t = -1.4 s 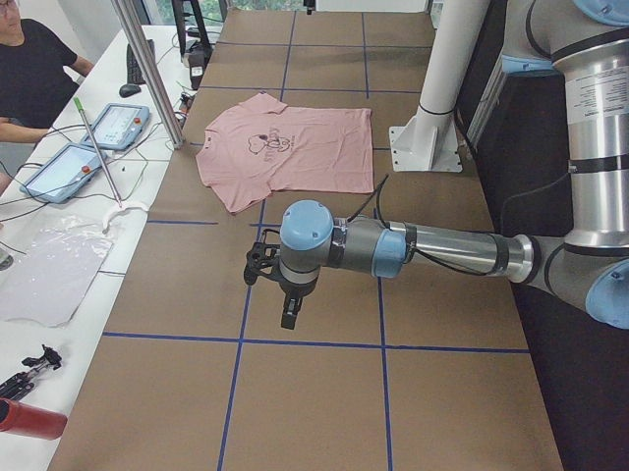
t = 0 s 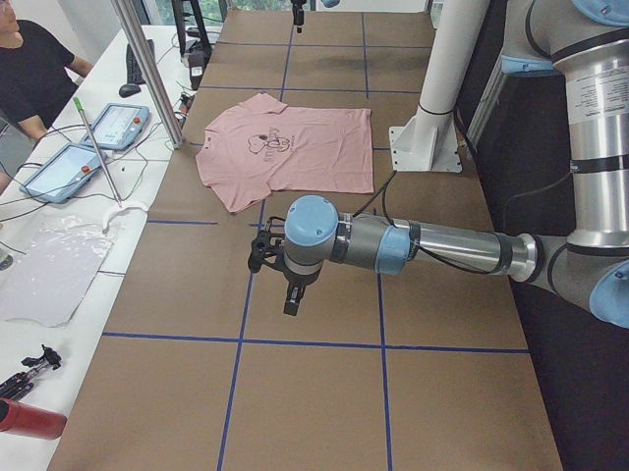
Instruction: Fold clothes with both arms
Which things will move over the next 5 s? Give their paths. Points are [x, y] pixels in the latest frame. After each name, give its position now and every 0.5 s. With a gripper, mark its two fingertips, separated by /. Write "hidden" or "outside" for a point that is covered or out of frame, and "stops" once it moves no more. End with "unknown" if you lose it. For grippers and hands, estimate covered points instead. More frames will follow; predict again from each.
robot's right gripper: [298, 36]/[295, 29] [268, 72]/[269, 64] [260, 90]/[262, 82] [261, 96]/[263, 89] [261, 96]/[262, 92] [260, 95]/[260, 95] [259, 95]/[259, 95] [258, 97]/[261, 90] [259, 98]/[262, 91] [261, 96]/[261, 95] [256, 96]/[256, 96]

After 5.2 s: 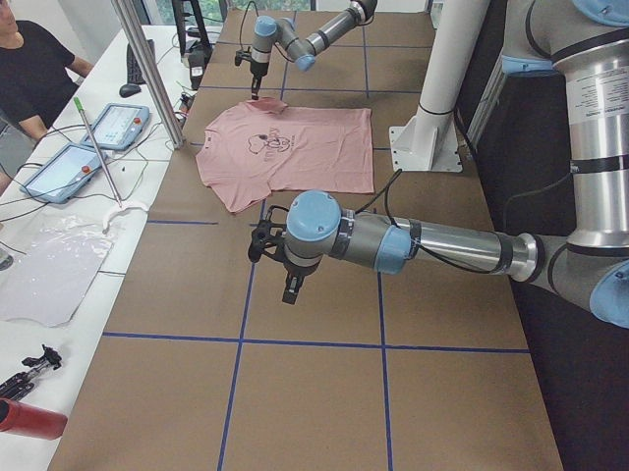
robot's left gripper: [290, 295]/[301, 261] [290, 293]/[300, 259] [289, 292]/[300, 258] [281, 270]/[291, 237] [262, 215]/[265, 187] [249, 204]/[251, 184] [236, 216]/[238, 200] [235, 215]/[236, 204] [234, 205]/[234, 205] [233, 177]/[234, 177] [250, 163]/[250, 163]
robot's right gripper: [255, 102]/[255, 102] [254, 115]/[254, 115] [248, 117]/[248, 116] [247, 117]/[250, 111] [264, 101]/[268, 93] [276, 83]/[279, 77] stops

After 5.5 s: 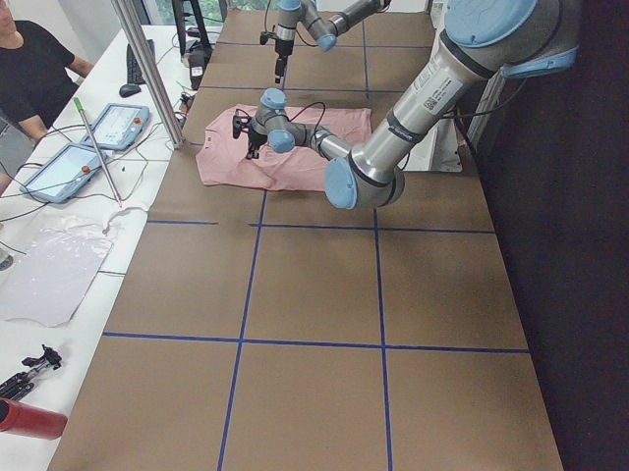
robot's left gripper: [249, 159]/[249, 159] [244, 159]/[244, 158] [269, 148]/[270, 132] [292, 155]/[291, 137] [297, 161]/[295, 143] [297, 162]/[295, 143] [297, 163]/[295, 144] [297, 164]/[295, 145] [297, 162]/[295, 144] [297, 162]/[295, 143] [301, 160]/[298, 141]
robot's right gripper: [278, 85]/[281, 79] [278, 86]/[281, 79] [291, 90]/[297, 85] [333, 102]/[339, 98] [354, 109]/[361, 104] [360, 111]/[368, 106] [362, 112]/[370, 107] [363, 113]/[371, 108] [365, 113]/[370, 110] [368, 112]/[368, 112] [368, 109]/[368, 109]

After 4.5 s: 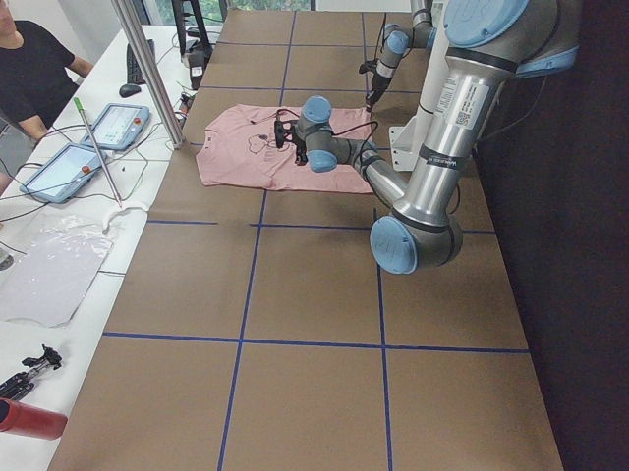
robot's left gripper: [297, 162]/[295, 143] [302, 159]/[298, 141] [346, 170]/[339, 154] [361, 190]/[353, 175] [369, 195]/[361, 183] [372, 194]/[366, 184] [371, 184]/[371, 184] [398, 170]/[398, 169] [388, 156]/[388, 155] [331, 158]/[330, 158] [284, 165]/[283, 165]
robot's right gripper: [368, 112]/[368, 112] [368, 109]/[368, 109] [369, 108]/[369, 108] [368, 108]/[368, 108] [368, 108]/[368, 108] [368, 108]/[368, 108] [368, 108]/[368, 108] [374, 99]/[374, 99] [365, 90]/[365, 90] [319, 100]/[319, 100] [276, 89]/[277, 89]

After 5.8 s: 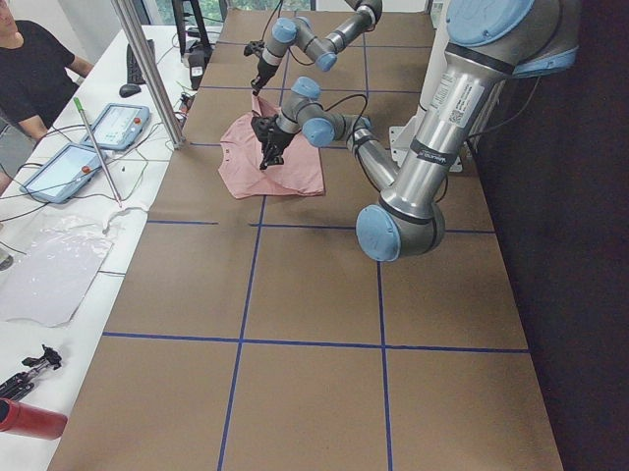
robot's left gripper: [263, 169]/[263, 169] [249, 184]/[248, 184] [245, 193]/[245, 193] [245, 194]/[245, 194] [246, 195]/[244, 191] [246, 194]/[244, 189] [249, 188]/[247, 181] [258, 179]/[256, 170] stops
robot's right gripper: [255, 96]/[255, 96] [248, 107]/[248, 107] [245, 109]/[245, 109] [243, 110]/[243, 110] [242, 112]/[242, 112] [240, 112]/[241, 112] [235, 111]/[242, 104] [264, 102]/[275, 95] [289, 108]/[298, 104] [298, 111]/[306, 106] [300, 113]/[307, 109]

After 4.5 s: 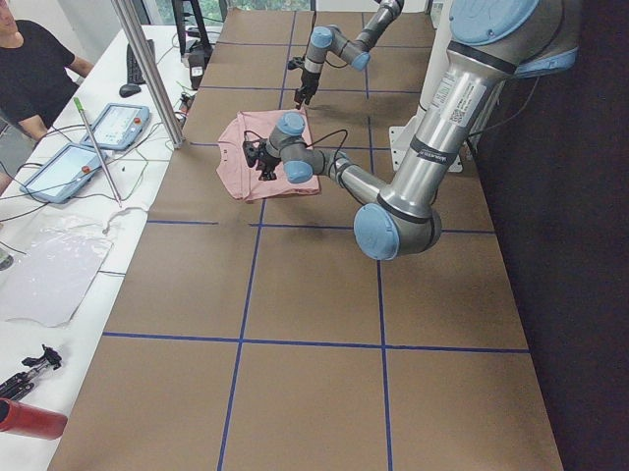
pink T-shirt: [267, 155] [267, 155] [268, 154] [281, 146] [293, 139] [309, 136] [324, 132] [337, 130] [337, 130] [334, 131] [325, 135]
robot's left gripper: [261, 180]/[258, 171] [261, 180]/[259, 171] [261, 180]/[259, 171] [261, 180]/[259, 171] [277, 164]/[274, 150] [313, 158]/[305, 138] [344, 168]/[334, 152] [347, 175]/[340, 164] [343, 177]/[338, 169] [337, 172]/[337, 172] [305, 168]/[305, 168]
robot's right gripper: [298, 111]/[306, 106] [301, 113]/[307, 109] [304, 112]/[305, 112] [308, 106]/[309, 106] [351, 95]/[351, 95] [393, 89]/[393, 89] [369, 85]/[376, 80] [344, 80]/[355, 76] [342, 79]/[354, 76] stops

